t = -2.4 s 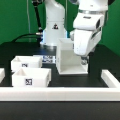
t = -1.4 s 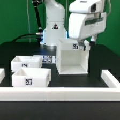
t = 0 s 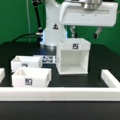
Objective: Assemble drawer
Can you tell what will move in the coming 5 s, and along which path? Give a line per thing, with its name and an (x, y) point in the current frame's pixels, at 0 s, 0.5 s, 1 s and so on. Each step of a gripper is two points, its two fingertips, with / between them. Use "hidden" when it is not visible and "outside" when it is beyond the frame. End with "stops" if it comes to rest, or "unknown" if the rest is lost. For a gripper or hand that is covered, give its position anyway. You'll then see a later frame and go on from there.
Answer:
white drawer housing: (73, 56) (73, 56) (73, 56) (73, 56) (72, 56) (73, 61) (74, 63) (75, 65) (76, 66) (77, 66) (79, 65)
gripper: (77, 38)/(94, 38) (74, 40)/(90, 40) (75, 43)/(91, 43) (81, 44)/(86, 44) (83, 44)/(84, 44) (83, 46)/(84, 46) (87, 51)/(88, 51) (90, 52)/(91, 52) (93, 53)/(94, 53) (95, 54)/(97, 54) (97, 54)/(98, 54)

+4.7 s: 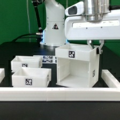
white drawer housing: (78, 66) (80, 65) (85, 66) (91, 67) (95, 69) (96, 70) stops
gripper: (96, 53)/(97, 53) (96, 55)/(97, 55) (98, 55)/(99, 55) (103, 58)/(103, 58) (110, 60)/(111, 61) (111, 61)/(112, 62) (100, 50)/(116, 53) (96, 41)/(115, 42) (81, 46)/(103, 45) (78, 46)/(100, 45) (48, 47)/(70, 45)

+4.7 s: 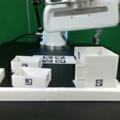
white drawer tray with knob: (31, 78) (31, 78) (31, 78) (31, 78) (31, 78) (30, 78) (29, 78) (29, 76) (31, 72) (33, 69) (38, 70)
gripper: (67, 45)/(89, 43) (40, 53)/(62, 52) (39, 58)/(60, 57) (31, 64)/(51, 63) (31, 72)/(51, 72) (33, 78)/(52, 78) (35, 78)/(51, 79) (42, 78)/(44, 78) (45, 75)/(46, 75) (45, 66)/(46, 66) (44, 67)/(45, 67)

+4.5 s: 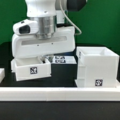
white drawer tray with knob: (33, 69) (38, 70) (44, 71) (49, 73) (55, 75) (58, 77) (60, 78) (63, 79) (64, 79) (68, 80) (68, 81)
gripper: (45, 66)/(46, 66) (44, 67)/(45, 67) (45, 68)/(45, 68) (44, 70)/(44, 70) (45, 71)/(45, 71) (51, 75)/(50, 74) (52, 75)/(52, 74) (55, 75)/(55, 74) (56, 75)/(56, 74) (59, 75)/(59, 75) (59, 76)/(59, 76)

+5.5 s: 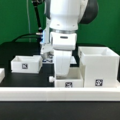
white drawer tray with knob: (68, 81) (69, 81) (69, 81) (69, 81) (69, 82) (71, 81) (72, 81) stops
gripper: (60, 76)/(60, 76) (59, 77)/(59, 76) (60, 77)/(60, 77) (60, 77)/(60, 77) (60, 77)/(59, 77) (61, 78)/(61, 78) (62, 78)/(62, 78) (64, 78)/(64, 78) (63, 79)/(62, 77) (64, 78)/(64, 71) (47, 70)/(48, 63)

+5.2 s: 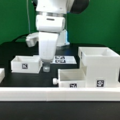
white drawer tray with knob: (73, 82) (73, 82) (73, 82) (73, 82) (75, 82) (78, 82) (84, 82) (85, 82) (89, 82) (92, 82) (92, 82)
gripper: (46, 70)/(47, 63) (42, 78)/(42, 70) (39, 83)/(39, 74) (51, 84)/(50, 75) (56, 85)/(55, 76) (61, 85)/(59, 76) (65, 86)/(62, 76) (67, 87)/(63, 77) (77, 87)/(72, 77) (76, 86)/(71, 76) (55, 78)/(54, 70)

